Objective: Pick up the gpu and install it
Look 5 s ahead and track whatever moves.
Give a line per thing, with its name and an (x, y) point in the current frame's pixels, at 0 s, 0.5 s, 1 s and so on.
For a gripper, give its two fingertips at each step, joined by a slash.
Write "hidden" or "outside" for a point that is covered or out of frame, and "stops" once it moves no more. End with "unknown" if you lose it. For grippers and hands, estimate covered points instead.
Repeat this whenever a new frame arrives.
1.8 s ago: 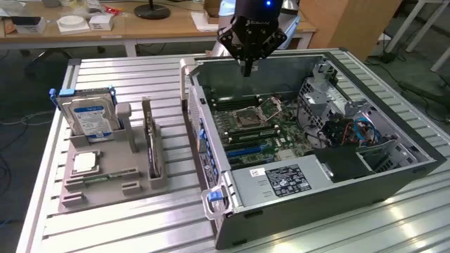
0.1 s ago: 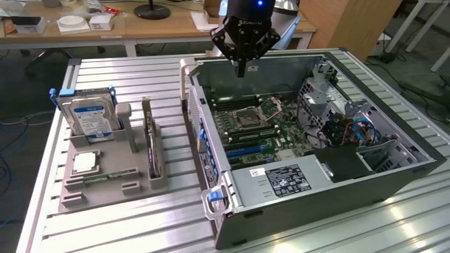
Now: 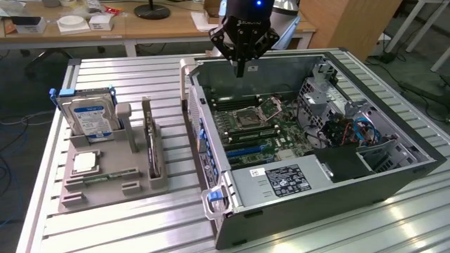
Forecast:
gripper: (237, 76)/(237, 76) (232, 76)/(232, 76) (227, 77)/(227, 77) (223, 77)/(223, 77) (220, 77)/(220, 77) (217, 78)/(217, 78) (213, 78)/(213, 78) (210, 78)/(210, 78) (207, 79)/(207, 79) (201, 79)/(201, 79) (193, 80)/(193, 80)

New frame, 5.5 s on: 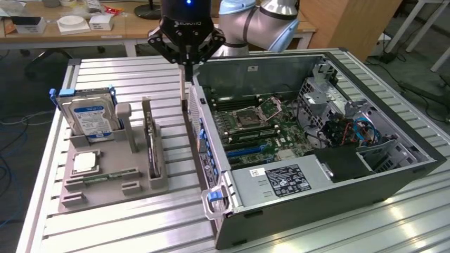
gripper: (187, 80)/(187, 80) (182, 81)/(182, 81) (178, 81)/(178, 81) (175, 82)/(175, 82) (172, 82)/(172, 82) (169, 82)/(168, 82) (165, 82)/(165, 82) (162, 83)/(161, 83) (158, 83)/(158, 83) (154, 83)/(154, 83) (150, 84)/(149, 84)

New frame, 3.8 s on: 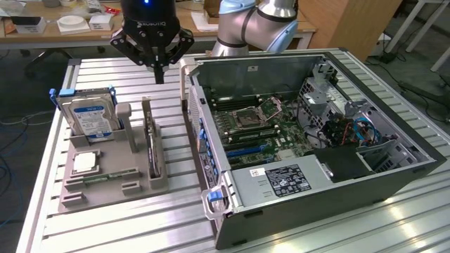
gripper: (159, 83)/(159, 83) (156, 83)/(155, 83) (151, 84)/(151, 84) (147, 84)/(147, 84) (142, 85)/(142, 85) (138, 85)/(138, 85) (136, 85)/(136, 85) (136, 85)/(136, 85) (136, 85)/(136, 85) (140, 85)/(132, 85) (146, 84)/(126, 85)

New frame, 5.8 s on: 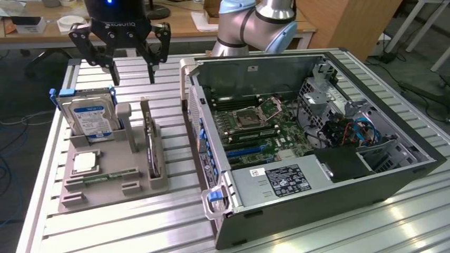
gripper: (151, 83)/(120, 84) (151, 83)/(119, 85) (151, 84)/(119, 87) (151, 87)/(120, 91) (152, 92)/(121, 95) (153, 95)/(122, 99) (153, 98)/(123, 102) (153, 100)/(123, 103) (154, 104)/(124, 107) (155, 106)/(126, 110) (160, 107)/(131, 111)

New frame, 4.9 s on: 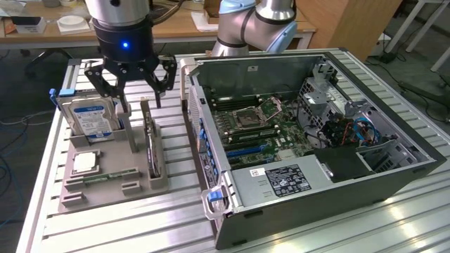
gripper: (159, 107)/(130, 111) (160, 108)/(132, 112) (161, 111)/(132, 114) (161, 113)/(133, 117) (161, 117)/(133, 121) (161, 120)/(133, 124) (161, 123)/(134, 127) (162, 127)/(135, 131) (163, 130)/(136, 134) (164, 132)/(137, 137) (164, 135)/(138, 139)

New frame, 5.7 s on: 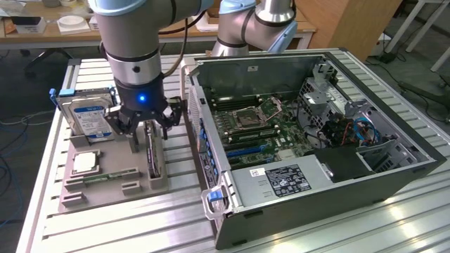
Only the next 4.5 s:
gripper: (165, 138)/(139, 142) (165, 140)/(140, 145) (165, 142)/(140, 146) (165, 143)/(140, 147) (165, 143)/(140, 148) (165, 143)/(140, 148) (165, 144)/(140, 148) (164, 145)/(140, 149) (162, 146)/(140, 150) (159, 147)/(142, 150)

